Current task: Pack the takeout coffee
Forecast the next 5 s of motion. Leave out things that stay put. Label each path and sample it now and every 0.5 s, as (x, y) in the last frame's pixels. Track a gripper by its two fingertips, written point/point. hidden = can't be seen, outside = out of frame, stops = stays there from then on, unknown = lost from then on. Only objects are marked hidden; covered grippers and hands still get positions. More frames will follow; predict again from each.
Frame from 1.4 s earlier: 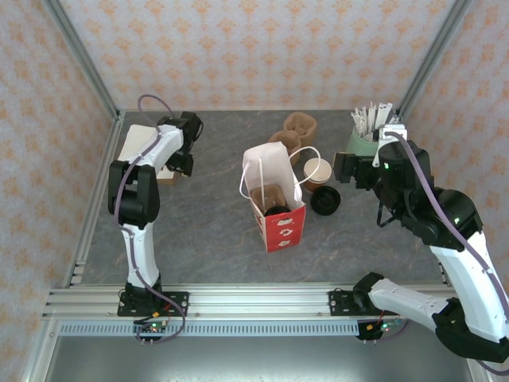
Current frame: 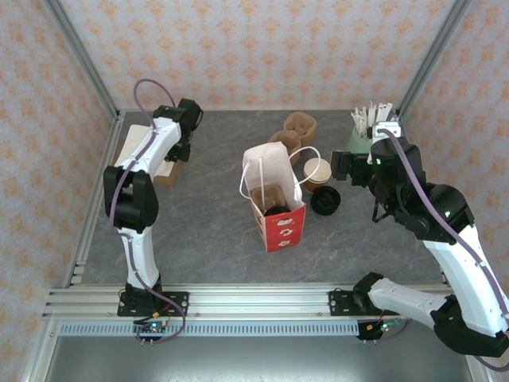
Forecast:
white paper napkin: (150, 150) (155, 132) (170, 113) (220, 98) (255, 120) (271, 151) (258, 166) (265, 176) (270, 185) stops
robot's left gripper: (166, 159)/(166, 159) (139, 112)/(139, 112) (153, 69)/(153, 69) (197, 50)/(197, 50) (253, 78)/(253, 78) (255, 112)/(255, 112) (244, 128)/(244, 128) (257, 146)/(257, 146) (265, 155)/(265, 155) (256, 150)/(256, 150) (268, 157)/(268, 157)
robot's right gripper: (341, 153)/(381, 153) (354, 155)/(393, 159) (356, 159)/(393, 166) (357, 158)/(394, 167) (356, 158)/(393, 167) (355, 161)/(391, 170) (354, 163)/(390, 171) (354, 163)/(390, 172) (353, 164)/(389, 172) (352, 165)/(389, 172) (349, 164)/(385, 171)

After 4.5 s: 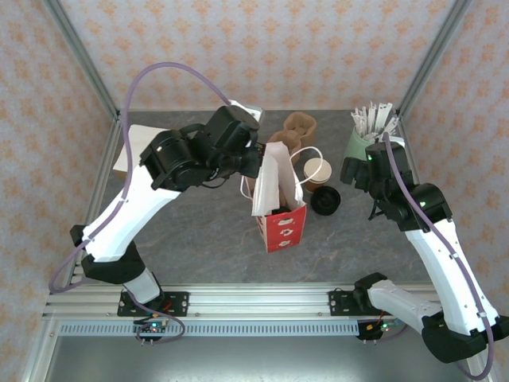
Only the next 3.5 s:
white paper napkin: (266, 184) (268, 186) (274, 193) stops
robot's left gripper: (256, 150)/(256, 150) (268, 156)/(268, 156) (277, 165)/(284, 168) (238, 129)/(265, 134) (112, 149)/(150, 138) (117, 190)/(148, 179) (131, 184)/(160, 178) (148, 182)/(176, 179)
robot's right gripper: (353, 165)/(389, 172) (349, 164)/(385, 171) (350, 165)/(385, 172) (354, 156)/(391, 162) (390, 159)/(425, 175) (378, 193)/(404, 209) (360, 179)/(385, 190) (347, 172)/(373, 180)

